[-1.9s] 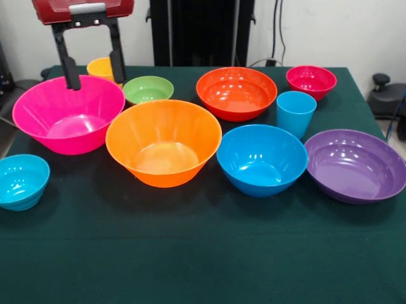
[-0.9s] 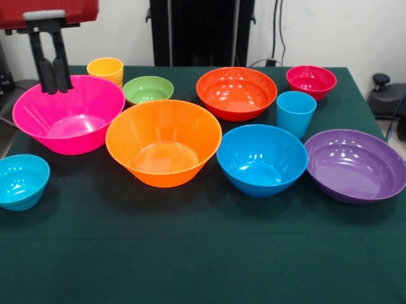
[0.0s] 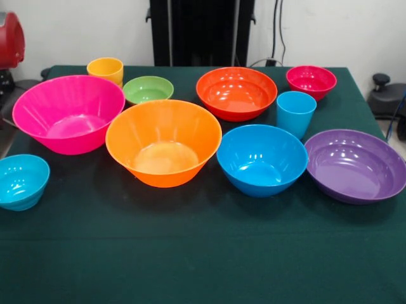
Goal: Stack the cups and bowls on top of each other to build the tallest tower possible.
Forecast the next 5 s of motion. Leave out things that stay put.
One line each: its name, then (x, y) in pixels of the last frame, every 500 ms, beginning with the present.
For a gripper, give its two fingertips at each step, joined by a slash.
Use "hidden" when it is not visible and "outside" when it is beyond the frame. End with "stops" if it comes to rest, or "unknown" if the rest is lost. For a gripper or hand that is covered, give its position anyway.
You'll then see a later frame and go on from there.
small light blue bowl: (19, 182) (19, 182) (19, 182) (19, 182) (19, 182) (19, 182) (19, 182) (19, 182) (23, 178) (29, 177) (29, 177)
gripper: outside (1, 162)/(1, 162) (22, 178)/(22, 178) (5, 146)/(5, 146) outside outside (8, 162)/(8, 162) (33, 165)/(8, 168) (47, 171)/(23, 174) (56, 182)/(32, 185) (55, 183)/(31, 187)

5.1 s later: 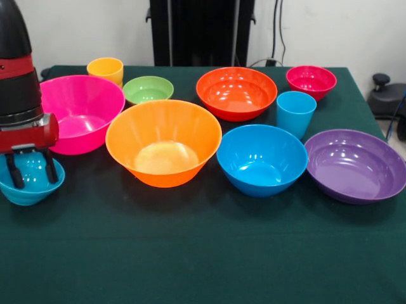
small light blue bowl: (29, 177) (20, 184) (20, 184) (20, 184) (20, 184) (20, 184) (20, 184) (20, 184) (20, 184) (17, 185) (3, 187)
gripper: (55, 183)/(30, 187) (47, 169)/(21, 173) (30, 157)/(3, 160) (33, 158)/(5, 161) (37, 159)/(10, 162) (42, 160)/(15, 163) (64, 163)/(38, 167) (87, 168)/(61, 173) (103, 176)/(79, 181) (97, 174)/(74, 180) (66, 160)/(40, 165)

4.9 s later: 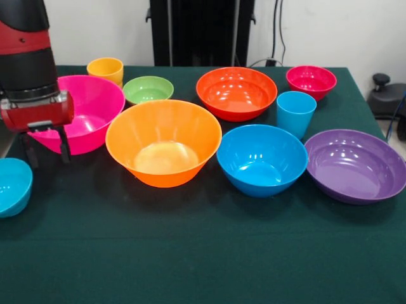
small light blue bowl: (4, 187) (2, 188) (8, 188) (10, 188) (13, 184) (17, 180) (19, 179) (18, 179) (15, 181) (9, 185) (4, 185)
gripper: (74, 165)/(50, 170) (54, 155)/(28, 159) (53, 155)/(27, 158) (58, 157)/(33, 161) (79, 168)/(55, 173) (85, 176)/(62, 181) (82, 175)/(59, 181) (82, 176)/(59, 181) (81, 174)/(58, 180) (68, 176)/(45, 181) (59, 179)/(35, 185)

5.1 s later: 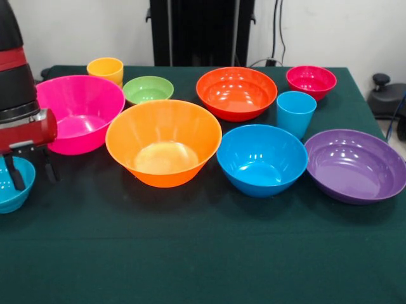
small light blue bowl: (4, 185) (1, 196) (0, 204) (0, 204) (0, 175) hidden (0, 106) (17, 100) (48, 85) (59, 77) (74, 75)
gripper: (58, 180)/(34, 186) (44, 206)/(25, 210) (8, 211)/(8, 211) (8, 211)/(8, 211) (10, 187)/(10, 187) outside outside (41, 111)/(41, 111) (83, 97)/(83, 97) (92, 88)/(92, 88) (105, 88)/(105, 88)

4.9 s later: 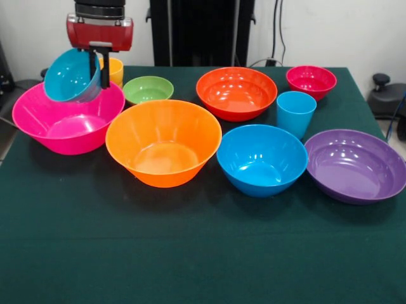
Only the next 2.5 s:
small light blue bowl: (73, 75) (84, 70) (88, 58) (113, 54) (162, 101) (162, 137)
gripper: (103, 88)/(103, 88) (114, 83)/(114, 83) (118, 71)/(118, 71) (139, 61)/(139, 61) (183, 62)/(169, 61) (186, 64)/(159, 62)

